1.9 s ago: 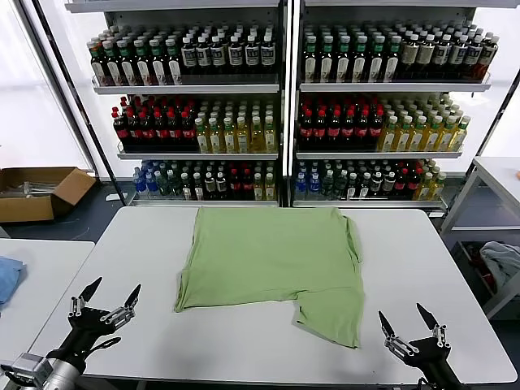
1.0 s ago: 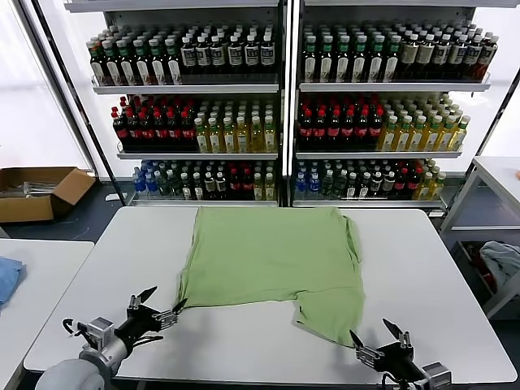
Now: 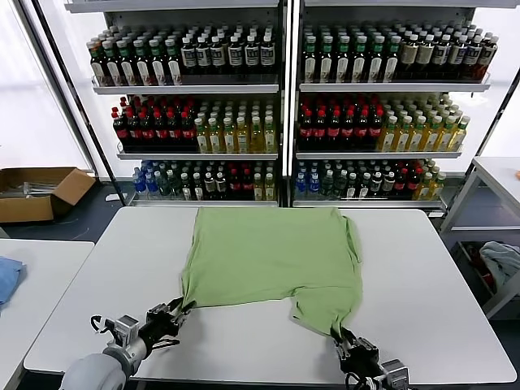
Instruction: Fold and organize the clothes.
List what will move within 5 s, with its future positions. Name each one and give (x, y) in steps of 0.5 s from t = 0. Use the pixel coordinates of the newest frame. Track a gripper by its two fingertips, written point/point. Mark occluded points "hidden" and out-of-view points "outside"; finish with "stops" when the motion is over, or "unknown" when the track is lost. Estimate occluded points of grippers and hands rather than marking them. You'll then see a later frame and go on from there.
green polo shirt: (275, 262) (273, 263) (271, 267) (269, 271) (267, 270) (265, 262) (264, 257) (264, 257) (265, 258) (265, 270) (264, 287)
robot's left gripper: (187, 300)/(193, 303) (186, 301)/(188, 302) (174, 302)/(176, 303) (164, 313)/(166, 315) (171, 281)/(173, 282) (180, 256)/(182, 256) (165, 254)/(179, 258) (164, 275)/(189, 281) (178, 286)/(185, 288) (177, 303)/(178, 303) (161, 342)/(163, 342)
robot's right gripper: (337, 338)/(334, 338) (341, 331)/(338, 332) (360, 334)/(357, 335) (360, 326)/(358, 327) (358, 275)/(356, 275) (334, 242)/(332, 243) (342, 246)/(324, 250) (354, 285)/(332, 290) (348, 296)/(343, 297) (356, 315)/(353, 315) (364, 347)/(359, 349)

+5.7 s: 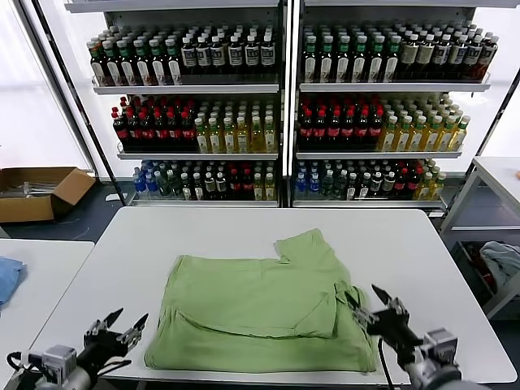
green polo shirt: (263, 311) (263, 311) (263, 311) (263, 311) (263, 311) (262, 311) (260, 311) (261, 324) (263, 331) stops
robot's left gripper: (123, 299)/(150, 304) (147, 264)/(176, 271) (169, 255)/(195, 260) (178, 255)/(202, 260) (190, 262)/(200, 264) (192, 262)/(193, 262) (189, 254)/(190, 254) (183, 282)/(185, 282) (165, 300)/(178, 306) (139, 304)/(172, 310) (148, 320)/(175, 320)
robot's right gripper: (364, 264)/(334, 271) (337, 229)/(312, 236) (331, 227)/(308, 234) (324, 239)/(306, 244) (313, 241)/(309, 242) (316, 233)/(314, 233) (325, 242)/(323, 243) (343, 285)/(341, 285) (372, 286)/(356, 288) (443, 267)/(407, 268) (463, 265)/(425, 264)

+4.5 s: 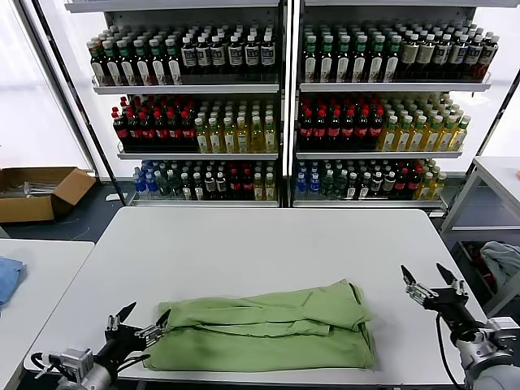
green polo shirt: (264, 331) (265, 331) (266, 331) (251, 330) (221, 322) (191, 314) (175, 311) (179, 314) stops
robot's left gripper: (139, 304)/(172, 310) (148, 320)/(175, 320) (166, 329)/(173, 329) (148, 316)/(150, 316) (63, 270)/(66, 270) (95, 247)/(97, 248) (163, 268)/(165, 268) (207, 295)/(214, 296) (197, 288)/(224, 295) (130, 281)/(162, 284) (129, 295)/(158, 296)
robot's right gripper: (443, 267)/(407, 268) (463, 265)/(425, 264) (466, 260)/(428, 259) (465, 248)/(427, 248) (463, 244)/(424, 245) (460, 245)/(421, 245) (453, 248)/(414, 248) (451, 251)/(412, 252) (445, 252)/(405, 253) (440, 256)/(400, 257) (447, 260)/(407, 261)

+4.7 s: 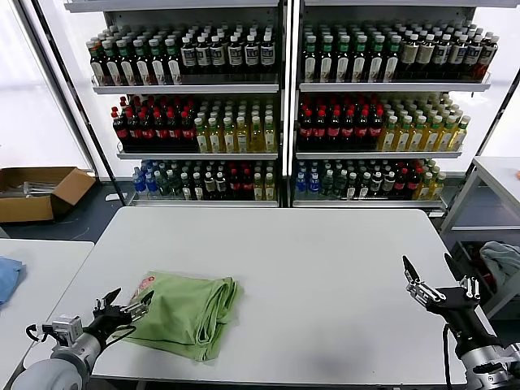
green polo shirt: (179, 314) (181, 314) (179, 314) (127, 304) (132, 299) (154, 297) (175, 295) (189, 296) (203, 297) (199, 297) (211, 298)
robot's left gripper: (123, 288)/(155, 290) (137, 298)/(158, 298) (145, 301)/(149, 300) (92, 287)/(94, 287) (31, 253)/(35, 253) (145, 269)/(148, 268) (224, 281)/(226, 280) (216, 274)/(228, 268) (140, 262)/(168, 250) (110, 269)/(141, 254) (101, 273)/(133, 257)
robot's right gripper: (442, 258)/(402, 260) (450, 261)/(410, 262) (450, 261)/(410, 261) (441, 257)/(402, 258) (446, 255)/(407, 257) (450, 250)/(410, 251) (441, 253)/(400, 255) (374, 270)/(340, 276) (284, 283)/(255, 295) (249, 299)/(233, 308) (240, 303)/(237, 304)

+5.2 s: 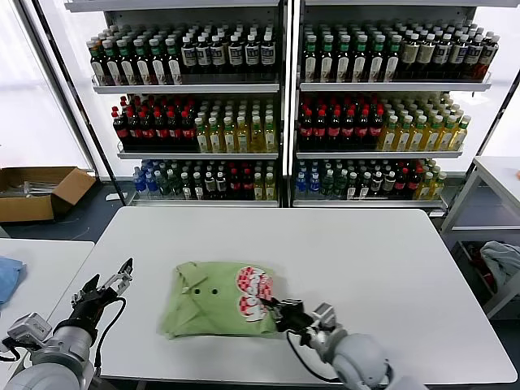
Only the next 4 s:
green polo shirt: (221, 299) (267, 299) stops
robot's left gripper: (101, 274)/(132, 258) (106, 275)/(137, 260) (103, 273)/(135, 259) (100, 276)/(132, 261) (101, 277)/(133, 263) (96, 272)/(129, 258) (96, 261)/(130, 251) (90, 258)/(128, 254) (76, 265)/(117, 265)
robot's right gripper: (261, 301)/(259, 302) (318, 293)/(313, 297) (319, 272)/(297, 284) (300, 279)/(273, 291) (275, 273)/(248, 286) (293, 245)/(264, 256) (363, 243)/(331, 248) (402, 266)/(367, 270) (423, 283)/(387, 285)

